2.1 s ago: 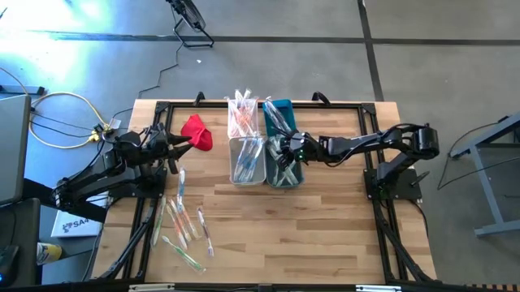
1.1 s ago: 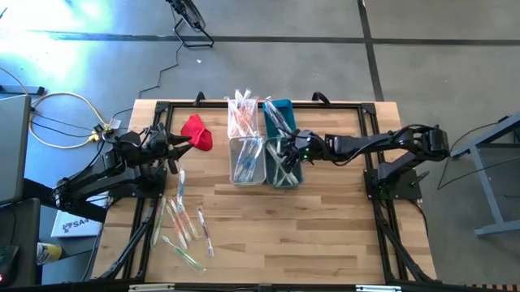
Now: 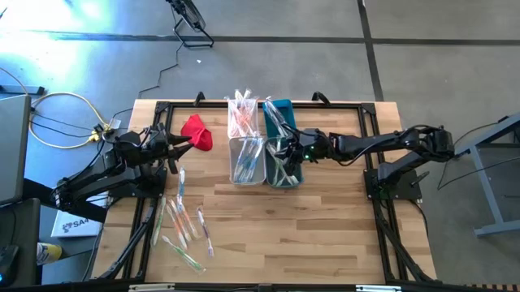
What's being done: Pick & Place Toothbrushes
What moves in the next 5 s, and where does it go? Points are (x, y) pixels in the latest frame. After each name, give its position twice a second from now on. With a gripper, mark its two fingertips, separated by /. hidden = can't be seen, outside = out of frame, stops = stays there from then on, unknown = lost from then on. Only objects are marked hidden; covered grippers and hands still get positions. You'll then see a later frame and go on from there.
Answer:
robot's left gripper: (192, 138)/(194, 144) (192, 138)/(194, 144) (193, 139)/(195, 145) (194, 142)/(195, 147) (194, 141)/(194, 146) (193, 140)/(194, 144) (192, 151)/(195, 153) (182, 163)/(187, 165) (181, 175)/(186, 177) stops
robot's right gripper: (276, 155)/(276, 154) (272, 152)/(272, 152) (283, 164)/(284, 164) (296, 155)/(296, 155) (296, 145)/(296, 145) stops

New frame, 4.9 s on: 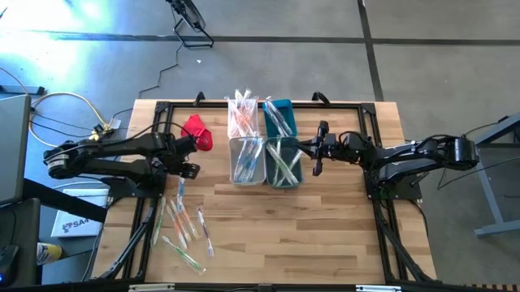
wrapped blue toothbrush: (180, 190) (178, 189) (175, 189) (182, 183) (203, 168) (224, 153) (235, 150) (240, 156) (242, 161) stops
robot's left gripper: (179, 175)/(187, 177) (177, 174)/(185, 176) (176, 177)/(183, 179) (179, 176)/(181, 177) (210, 163)/(211, 164) (233, 139)/(233, 141) (245, 136)/(245, 138) (252, 140)/(253, 142) (253, 144)/(254, 145) (251, 142)/(254, 146) (256, 138)/(259, 142)

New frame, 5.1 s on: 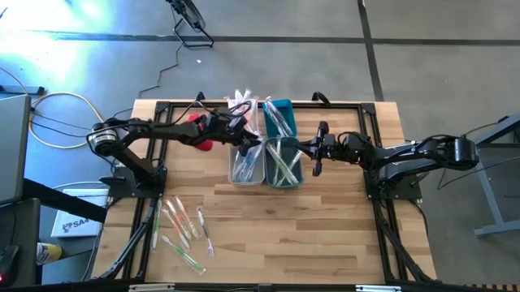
robot's left gripper: (258, 138)/(261, 143) (258, 138)/(261, 143) (258, 137)/(261, 143) (246, 148)/(250, 154) (236, 169)/(239, 176) (218, 192)/(223, 197) (198, 212)/(205, 215) (203, 214)/(210, 217) (205, 213)/(211, 215) (197, 210)/(205, 211) (192, 217)/(201, 219)

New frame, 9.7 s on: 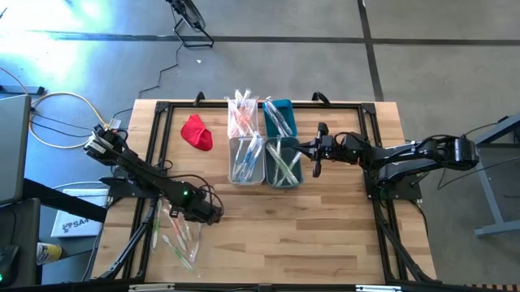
wrapped purple toothbrush: (197, 238) (199, 238) (211, 229) (233, 207) (252, 187) (262, 172) (266, 160) (270, 148) stops
robot's left gripper: (201, 218)/(203, 219) (203, 218)/(205, 219) (214, 212)/(215, 212) (240, 194)/(241, 194) (258, 176)/(258, 176) (272, 148)/(272, 149) (273, 139)/(273, 140) stops
robot's right gripper: (294, 146)/(294, 146) (294, 146)/(294, 146) (294, 146)/(294, 146) (294, 146)/(294, 146) (294, 146)/(294, 146) (294, 147)/(294, 147) (293, 149)/(293, 146) (278, 157)/(278, 148) (267, 164)/(266, 156) (267, 160)/(267, 158) (267, 158)/(267, 157)

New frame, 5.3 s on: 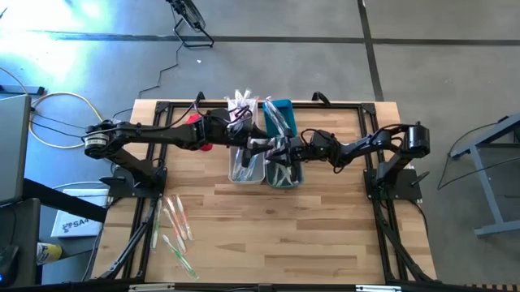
wrapped purple toothbrush: (271, 145) (276, 131) (282, 116) (285, 112) (286, 114) (287, 117) (285, 118) (281, 116) stops
robot's left gripper: (272, 136)/(273, 145) (257, 132)/(257, 143) (246, 135)/(247, 145) (246, 134)/(248, 144) (246, 134)/(248, 144) (246, 134)/(248, 144) (246, 133)/(248, 143) (246, 133)/(248, 143) (246, 133)/(248, 143) (245, 134)/(246, 144) (238, 143)/(240, 152)
robot's right gripper: (267, 158)/(267, 157) (267, 159)/(267, 158) (277, 124)/(277, 123) (285, 110)/(286, 110) (285, 116)/(286, 115) (286, 121)/(286, 120) (285, 122)/(287, 121) (285, 121)/(290, 117) (282, 119)/(284, 116) (278, 126)/(278, 126) (283, 130)/(283, 130)

